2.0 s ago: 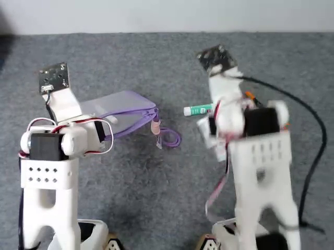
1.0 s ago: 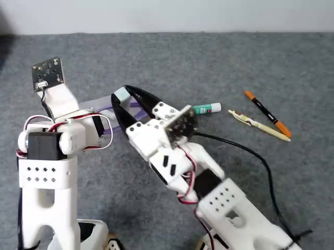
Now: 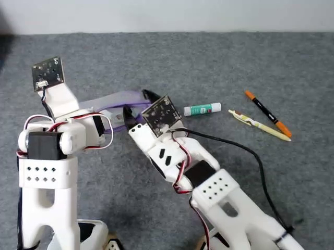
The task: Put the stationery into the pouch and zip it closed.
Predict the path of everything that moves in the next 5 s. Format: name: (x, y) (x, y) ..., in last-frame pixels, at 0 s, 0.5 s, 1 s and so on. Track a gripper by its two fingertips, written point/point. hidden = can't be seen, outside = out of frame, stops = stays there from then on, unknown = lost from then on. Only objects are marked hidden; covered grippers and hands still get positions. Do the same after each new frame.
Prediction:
light blue eraser: (121, 116) (125, 116) (115, 111) (109, 111) hidden hidden hidden hidden hidden hidden hidden
green and white glue stick: (202, 109) (202, 109) (202, 109) hidden (202, 109) (202, 109) (202, 109) (202, 109) (205, 110) (209, 110) (213, 109)
right gripper: (125, 106)/(144, 90) (155, 99)/(161, 97) (137, 98)/(143, 95) (151, 92)/(157, 89) (187, 95)/(196, 92) (197, 110)/(210, 99) (195, 115)/(208, 99) (189, 119)/(202, 101) (193, 112)/(201, 103) (199, 104)/(209, 97) (206, 96)/(218, 91)

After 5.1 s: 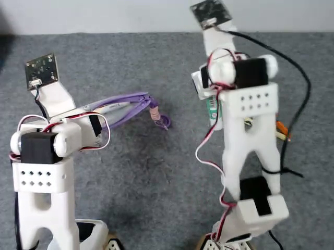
green and white glue stick: (214, 109) (201, 124) (187, 139) (146, 113) (129, 102) (123, 99) (115, 92) (112, 92) (120, 107) (120, 114) (113, 109)
right gripper: (207, 94)/(219, 90) (193, 102)/(203, 99) (179, 109)/(187, 107) (138, 86)/(145, 83) (115, 80)/(120, 77) (105, 79)/(111, 76) (96, 70)/(101, 67) (92, 71)/(97, 68) (105, 91)/(110, 88) (113, 106)/(118, 103) (121, 96)/(139, 86)

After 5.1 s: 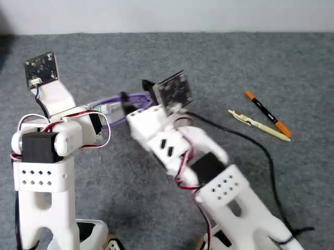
pale yellow pen: (259, 126) (259, 126) (259, 126) (259, 126) (259, 126) (259, 126) (259, 126) (256, 128) (251, 131) (250, 132) (247, 143)
right gripper: (123, 93)/(144, 81) (195, 110)/(209, 107) (206, 121)/(219, 116) (218, 133)/(230, 126) (228, 139)/(240, 130) (237, 126)/(250, 115) (238, 121)/(250, 109) (236, 118)/(246, 109) (234, 115)/(241, 110) (234, 109)/(241, 105) (232, 114)/(239, 110)

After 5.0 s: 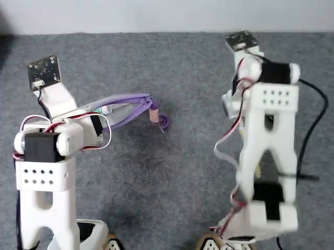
pale yellow pen: (247, 143) (191, 133) (135, 93) (121, 81) (120, 99) (115, 106) (113, 109) stops
orange and black marker: (268, 114) (268, 114) (268, 114) (268, 114) (268, 114) (268, 114) (268, 114) (268, 114) (265, 115) (253, 119) (253, 121)
right gripper: (232, 114)/(239, 110) (182, 108)/(192, 105) (128, 73)/(141, 70) (116, 67)/(130, 63) (129, 90)/(142, 86) (183, 87)/(193, 85) (225, 91)/(237, 89) (244, 98)/(257, 92) (245, 103)/(257, 95) (245, 101)/(252, 98) (245, 99)/(252, 96)

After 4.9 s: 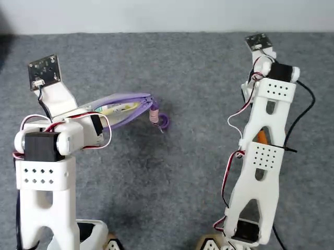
orange and black marker: (256, 116) (241, 141) (217, 157) (167, 123) (131, 92) (119, 87) (116, 108) (108, 112) stops
right gripper: (248, 95)/(255, 92) (233, 113)/(241, 110) (210, 124)/(220, 122) (165, 94)/(175, 94) (131, 72)/(143, 69) (118, 70)/(129, 66) (125, 102)/(137, 98) (115, 119)/(134, 111) (145, 118)/(156, 114) (150, 117)/(160, 111) (145, 117)/(158, 107)

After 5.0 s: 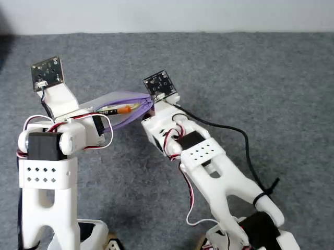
purple mesh zipper pouch: (114, 111) (114, 111) (116, 111) (119, 113) (121, 105) (120, 115) (146, 109) (172, 104) (192, 109) (203, 112) (202, 110)
green and white glue stick: (104, 108) (104, 108) (107, 110) (110, 113) hidden hidden hidden hidden hidden hidden hidden
pale yellow pen: (113, 110) (114, 110) (116, 110) (121, 110) (122, 116) (122, 123) hidden hidden hidden hidden hidden
orange and black marker: (105, 113) (105, 112) (109, 113) (116, 117) (114, 115) (115, 126) (139, 120) (163, 114) hidden hidden hidden
left gripper: (93, 123)/(96, 128) (93, 123)/(96, 128) (94, 122)/(107, 126) (99, 119)/(130, 113) (89, 136)/(121, 137) (100, 152)/(112, 153) (126, 123)/(138, 125) (153, 95)/(164, 96) (161, 114)/(177, 117) (171, 136)/(195, 143) (180, 135)/(211, 142)
right gripper: (145, 117)/(158, 107) (152, 105)/(162, 98) (156, 96)/(164, 91) (156, 92)/(163, 85) (140, 78)/(150, 63) (139, 95)/(147, 86) (167, 115)/(174, 107) (194, 135)/(201, 128) (207, 138)/(214, 131) (213, 135)/(221, 127) (214, 130)/(221, 122)

